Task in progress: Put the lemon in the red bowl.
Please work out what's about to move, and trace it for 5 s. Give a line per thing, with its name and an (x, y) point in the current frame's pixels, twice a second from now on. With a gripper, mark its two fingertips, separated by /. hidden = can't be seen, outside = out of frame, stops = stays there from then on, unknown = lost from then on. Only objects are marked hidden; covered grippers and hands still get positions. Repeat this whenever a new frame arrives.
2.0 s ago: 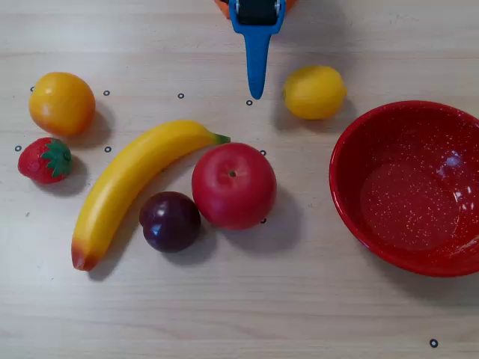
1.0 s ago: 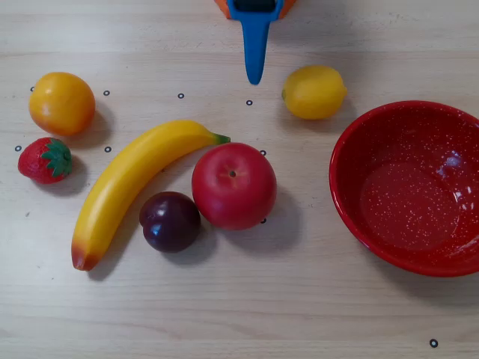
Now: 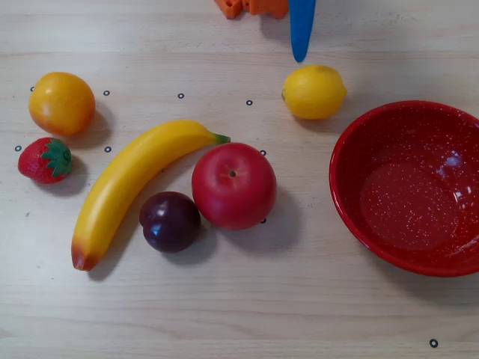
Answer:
yellow lemon: (314, 92) (314, 92) (314, 92) (314, 92) (314, 92) (314, 92) (314, 92) (314, 91) (315, 88) (315, 84) (312, 81)
blue robot gripper: (299, 61)/(299, 56) (303, 93)/(302, 79) (317, 110)/(315, 70) (310, 120)/(312, 56) (305, 129)/(310, 53) (305, 136)/(309, 54) (304, 142)/(307, 55) (303, 143)/(307, 56) (301, 136)/(306, 57) (298, 129)/(305, 57) (297, 123)/(305, 57)

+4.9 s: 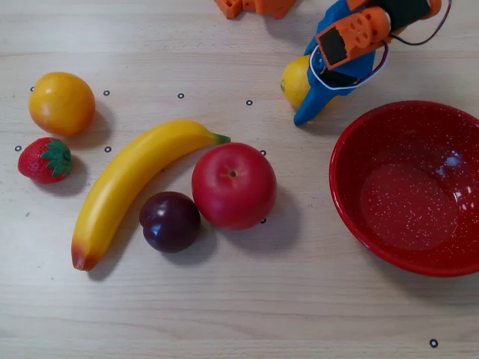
yellow lemon: (313, 82) (310, 77) (308, 76) (315, 71) (359, 70) (446, 98) (442, 136) (413, 175) (428, 210) (448, 215) (445, 220)
blue robot gripper: (296, 124)/(305, 58) (297, 117)/(306, 55) (296, 114)/(304, 54) (302, 111)/(311, 44) (357, 117)/(356, 46) (457, 128)/(424, 82) (466, 166)/(417, 122) (451, 210)/(390, 161) (465, 213)/(408, 167) (418, 94)/(414, 88) (296, 49)/(296, 45)

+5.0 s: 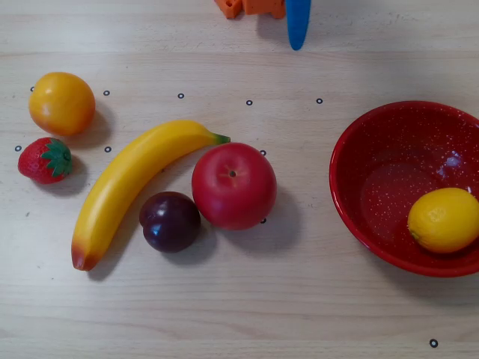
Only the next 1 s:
yellow lemon: (445, 220) (447, 212) (439, 204)
blue robot gripper: (296, 49)/(296, 45) (254, 90)/(254, 84) (248, 96)/(249, 89)

